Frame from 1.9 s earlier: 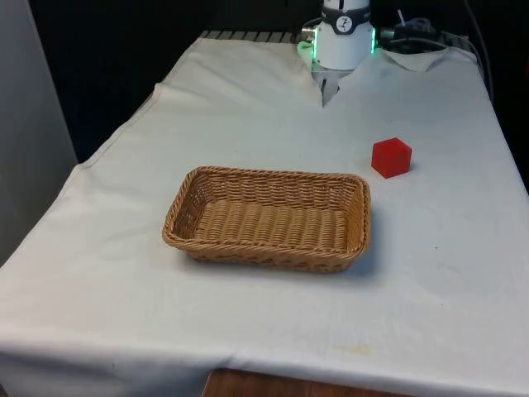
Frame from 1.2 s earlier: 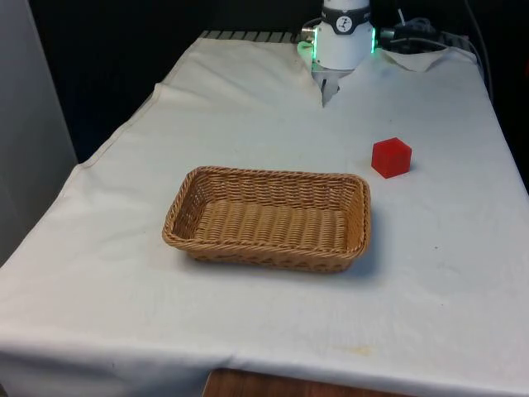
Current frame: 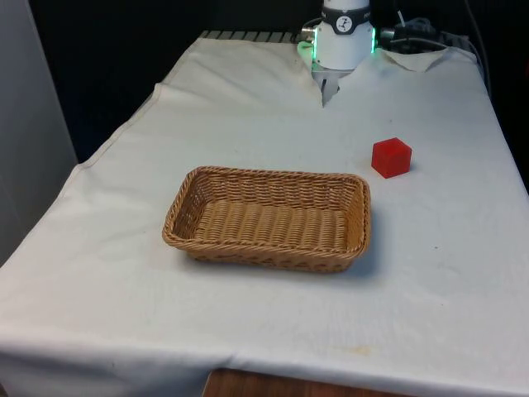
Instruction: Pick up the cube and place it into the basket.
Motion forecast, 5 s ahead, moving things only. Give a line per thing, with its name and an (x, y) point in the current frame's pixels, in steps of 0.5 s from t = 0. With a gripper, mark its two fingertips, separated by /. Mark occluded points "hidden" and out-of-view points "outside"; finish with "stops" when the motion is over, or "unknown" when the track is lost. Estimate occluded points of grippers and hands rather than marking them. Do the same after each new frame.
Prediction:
black robot gripper: outside outside outside outside outside (415, 9)/(478, 17) (417, 11)/(480, 20) (419, 14)/(480, 26) (424, 27)/(482, 42) (428, 43)/(483, 61) (428, 57)/(482, 75)

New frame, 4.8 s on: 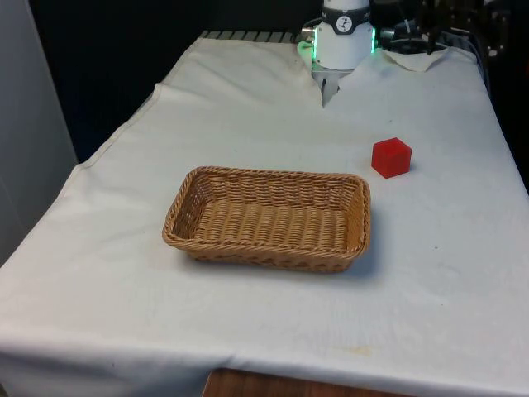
black robot gripper: (429, 53)/(483, 71) (427, 63)/(480, 82) (426, 74)/(478, 92) (424, 79)/(474, 100) (423, 87)/(471, 110) (423, 99)/(468, 124) (420, 107)/(463, 133) (413, 115)/(453, 142) (406, 123)/(443, 151) (398, 128)/(432, 157) (386, 132)/(420, 160)

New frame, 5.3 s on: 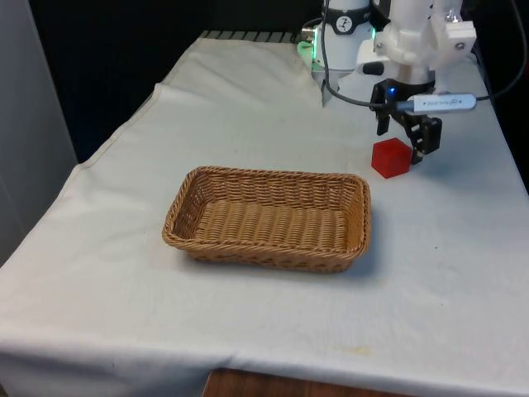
red cube: (391, 157) (391, 157) (391, 157) (391, 157) (390, 157) (390, 157) (390, 150) (391, 137) (391, 127) stops
black robot gripper: (381, 134)/(414, 163) (379, 137)/(412, 166) (378, 141)/(411, 170) (378, 143)/(408, 172) (380, 144)/(406, 172) (381, 145)/(403, 173) (383, 138)/(403, 165) (384, 125)/(404, 152) (385, 115)/(406, 142) (383, 114)/(404, 142) (380, 113)/(402, 141)

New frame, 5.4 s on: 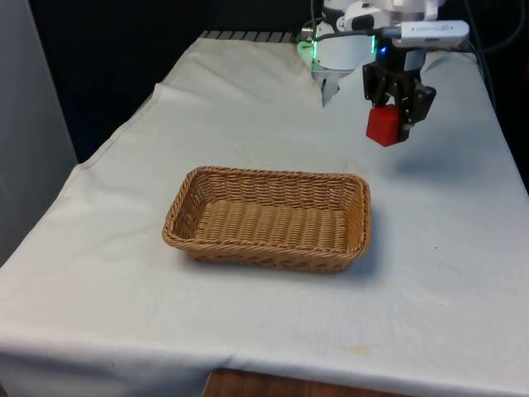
red cube: (386, 125) (372, 121) (355, 110) (339, 105) (328, 114) (319, 128) (304, 139) (289, 150) (279, 160) (278, 168) (278, 176)
black robot gripper: (379, 112)/(401, 141) (364, 109)/(388, 138) (349, 98)/(372, 126) (333, 93)/(357, 122) (322, 102)/(348, 131) (313, 117)/(340, 146) (297, 129)/(325, 157) (281, 141)/(310, 167) (270, 151)/(300, 177) (268, 160)/(300, 184) (266, 169)/(299, 192)

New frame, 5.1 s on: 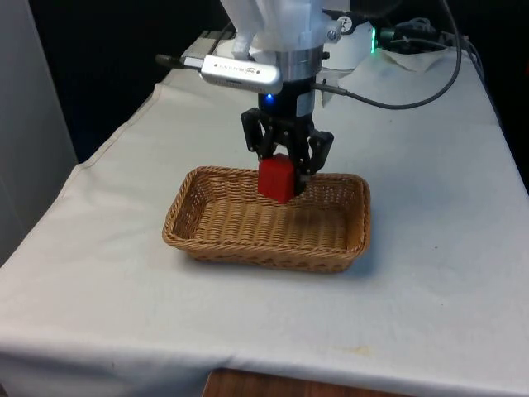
red cube: (278, 178) (279, 187) (281, 200) (283, 209) stops
black robot gripper: (265, 170)/(298, 194) (265, 182)/(299, 203) (266, 194)/(301, 212) (267, 205)/(302, 220) (267, 210)/(303, 224) (268, 211)/(303, 226) (261, 212)/(309, 225) (255, 207)/(314, 220) (254, 185)/(315, 197) (253, 165)/(316, 174) (253, 146)/(318, 153)

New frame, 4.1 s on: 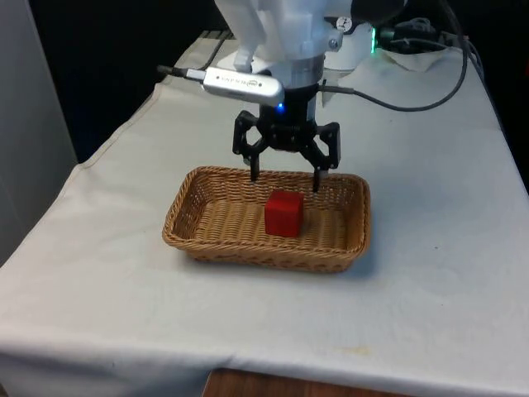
black robot gripper: (254, 180)/(315, 191) (253, 161)/(317, 170) (253, 144)/(318, 151) (252, 134)/(319, 141) (254, 119)/(320, 123) (257, 101)/(323, 104) (263, 88)/(328, 90) (271, 81)/(336, 83) (283, 79)/(347, 79) (292, 66)/(357, 63) (302, 51)/(366, 45)

